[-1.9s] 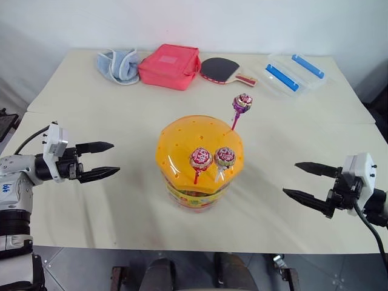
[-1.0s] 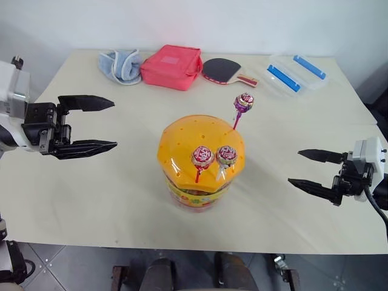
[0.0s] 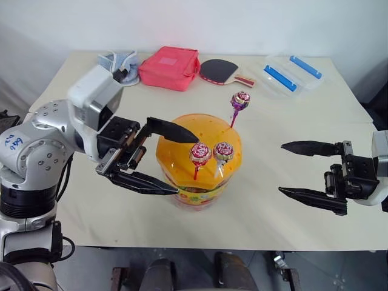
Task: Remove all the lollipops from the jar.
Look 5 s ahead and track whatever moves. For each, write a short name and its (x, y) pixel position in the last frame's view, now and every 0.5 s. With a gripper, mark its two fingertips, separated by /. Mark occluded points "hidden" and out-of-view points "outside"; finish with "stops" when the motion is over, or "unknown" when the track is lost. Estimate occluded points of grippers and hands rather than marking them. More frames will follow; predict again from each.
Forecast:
red lollipop: (200, 161) (200, 161) (200, 157) (190, 122) (176, 87) (158, 67) (107, 66) (78, 135) (74, 160) (72, 167) (72, 168)
white and pink lollipop: (224, 160) (224, 160) (224, 157) (215, 125) (146, 128) (128, 125) stops
purple lollipop: (241, 107) (241, 107) (241, 107) (239, 91) (212, 114) (205, 124) stops
candy jar with orange lid: (199, 161) (199, 161) (199, 161) (197, 153) (179, 148) (171, 148) stops
left gripper: (199, 141)/(179, 192) (206, 148)/(194, 188) (207, 162)/(204, 175) (199, 134)/(197, 139) (186, 101)/(186, 106) (168, 80)/(169, 84) (115, 76)/(116, 80) (82, 140)/(82, 143) (77, 163)/(78, 165) (79, 163)/(81, 166) (59, 123)/(77, 131)
right gripper: (281, 146)/(278, 189) (278, 150)/(277, 197) (274, 150)/(274, 203) (272, 148)/(272, 203) (277, 146)/(276, 196) (278, 145)/(278, 192) (279, 144)/(277, 190) (275, 144)/(272, 189) (282, 147)/(279, 190) (287, 142)/(283, 183) (290, 138)/(286, 178)

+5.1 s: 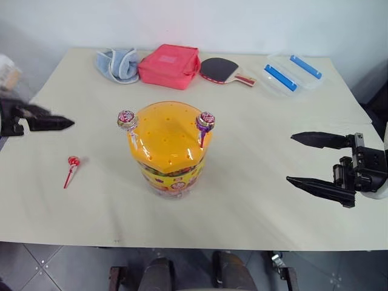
white and pink lollipop: (128, 124) (128, 124) (128, 124) (128, 124) (129, 98) (112, 119) (96, 141) (94, 148) (100, 145) (104, 144) (104, 144)
left gripper: (53, 113)/(75, 123) (86, 109)/(84, 145) (142, 117)/(129, 159) (150, 128)/(144, 149) (149, 105)/(148, 110) (127, 124)/(127, 128) (106, 144)/(105, 147) (101, 148)/(101, 151) (106, 142)/(107, 144) (110, 133)/(112, 137) (76, 89)/(95, 103)
right gripper: (290, 137)/(286, 178) (285, 138)/(282, 181) (283, 135)/(281, 181) (284, 128)/(280, 173) (283, 123)/(278, 168) (282, 122)/(277, 166) (281, 122)/(276, 163) (279, 120)/(275, 161) (279, 118)/(273, 159) (279, 116)/(272, 157) (283, 122)/(278, 160)

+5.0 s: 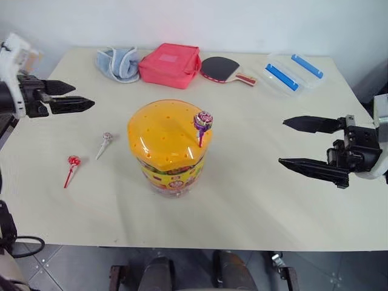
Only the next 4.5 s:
red lollipop: (72, 168) (72, 168) (69, 170) (65, 172) (63, 173) stops
white and pink lollipop: (104, 144) (104, 144) (101, 145) (98, 146) (95, 147) (94, 147) (92, 148) (93, 148) stops
purple lollipop: (202, 124) (202, 124) (199, 125) (196, 125) (203, 123) (253, 121) (303, 118) (300, 131) (301, 138) hidden
candy jar with orange lid: (170, 147) (170, 147) (167, 147) (163, 147) stops
left gripper: (76, 89)/(95, 103) (86, 98)/(87, 127) (84, 110)/(82, 143) (85, 122)/(79, 159) (84, 128)/(77, 168) (78, 122)/(72, 162) (72, 115)/(68, 156) (82, 124)/(81, 158) (91, 133)/(95, 160) (92, 144)/(101, 167)
right gripper: (283, 122)/(278, 160) (221, 124)/(219, 168) (204, 129)/(202, 160) (189, 134)/(189, 149) (191, 134)/(191, 139) (244, 130)/(244, 134) (297, 126)/(297, 129) (285, 137)/(283, 148) (274, 142)/(269, 162) (256, 153)/(252, 182)

